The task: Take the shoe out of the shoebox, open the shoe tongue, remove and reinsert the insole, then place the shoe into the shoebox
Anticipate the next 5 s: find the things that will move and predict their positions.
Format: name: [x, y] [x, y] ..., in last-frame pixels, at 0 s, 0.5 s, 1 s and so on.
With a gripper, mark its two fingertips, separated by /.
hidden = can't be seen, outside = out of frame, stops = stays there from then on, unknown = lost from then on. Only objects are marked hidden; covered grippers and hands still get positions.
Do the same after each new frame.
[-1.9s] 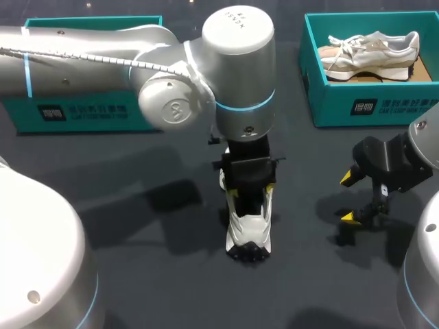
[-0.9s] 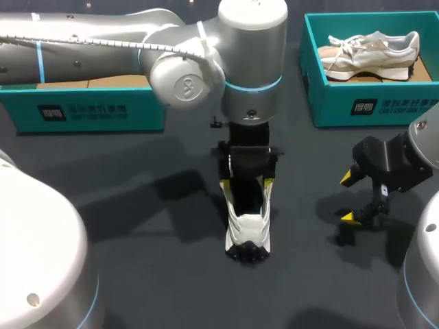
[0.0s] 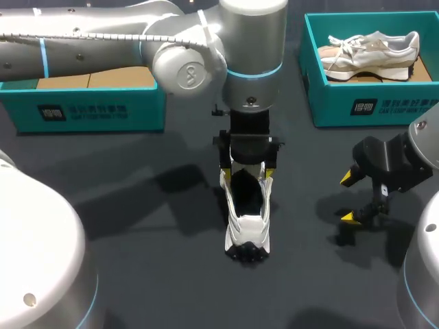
robot's left gripper: [263, 175]/[232, 175] [259, 165]/[228, 166] [254, 141]/[238, 142] [255, 158]/[241, 160] [253, 180]/[242, 180] [252, 183]/[241, 184] [258, 197]/[244, 199] [255, 174]/[232, 185] [260, 187]/[225, 211] [258, 196]/[237, 232] [252, 200]/[252, 239]

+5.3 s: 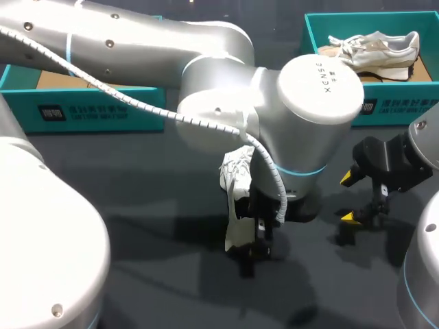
white and black sneaker: [247, 204] [247, 204] [247, 204] [240, 187] [234, 154] [217, 115] [194, 80] [148, 47] [102, 28] [76, 19] [50, 10]
robot's left gripper: [254, 214]/[256, 253] [251, 227]/[254, 260] [246, 230]/[249, 254] [250, 240]/[250, 245] [234, 199]/[234, 203] [217, 169]/[216, 174] [177, 113]/[176, 117] [143, 97]/[142, 101] [77, 56]/[75, 59] [66, 52]/[64, 55] [16, 33]/[14, 36]

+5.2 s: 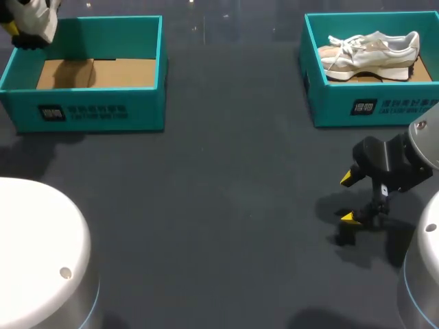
white and black sneaker: [40, 7] [43, 11] [46, 15] [51, 22] [59, 31] [67, 40] [79, 58] [87, 70] [89, 82] [91, 88] [92, 89]
robot's left gripper: [17, 31]/[14, 34] outside outside outside outside [6, 43]/[2, 42] [19, 54]/[15, 53] [32, 71]/[27, 70] [31, 84]/[27, 83] [37, 93]/[33, 92] [40, 96]/[33, 95]

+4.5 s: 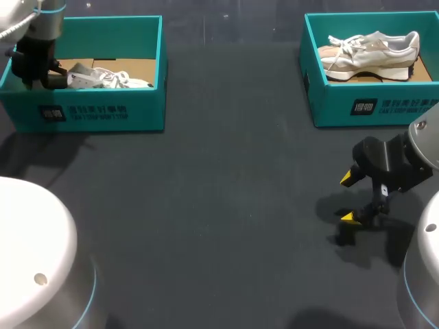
robot's left gripper: [37, 93]/[33, 92] [40, 96]/[33, 95] [47, 86]/[28, 81] [50, 64]/[15, 60] [28, 46]/outside [21, 45]/outside stops
robot's right gripper: [345, 221]/[344, 188] [345, 221]/[344, 188] [345, 221]/[344, 188] [345, 221]/[344, 188] [345, 221]/[344, 188] [345, 213]/[346, 181] [346, 146]/[358, 122] [369, 96]/[389, 81] [371, 85]/[393, 72] [394, 28]/[425, 22] [391, 20]/[423, 15]

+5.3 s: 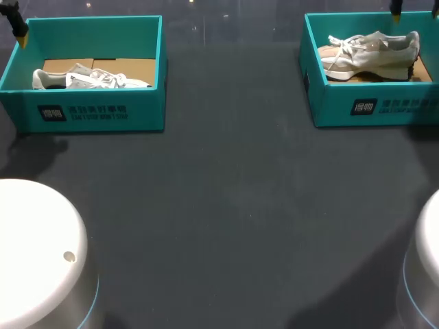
white and beige sneaker: [369, 57] [369, 57] [369, 57] [369, 57] [369, 57] [368, 57] [367, 57] [368, 53] [370, 45] [374, 39] [378, 35]
robot's right gripper: [397, 21]/[431, 16] [393, 21]/[426, 16] [396, 37]/[428, 36] [396, 47]/[428, 47] [400, 58]/[422, 58] [401, 62]/[419, 62] [404, 61]/[417, 61] [408, 56]/[415, 56] [416, 46]/[423, 46] [419, 45]/[425, 45] [430, 36]/[437, 36]

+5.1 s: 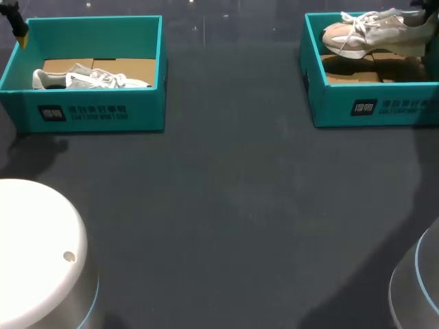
white and beige sneaker: [379, 34] [388, 18] [387, 8] [376, 9] [357, 32] [342, 56] [327, 69] [294, 114] [271, 141] [250, 164] [235, 187]
robot's right gripper: [430, 34]/[436, 34] outside outside outside [414, 37]/[423, 37] [413, 56]/[421, 56] [394, 76]/[402, 76] [357, 124]/[365, 124] [349, 142]/[358, 142] [311, 172]/[320, 172] [304, 188]/[312, 188]

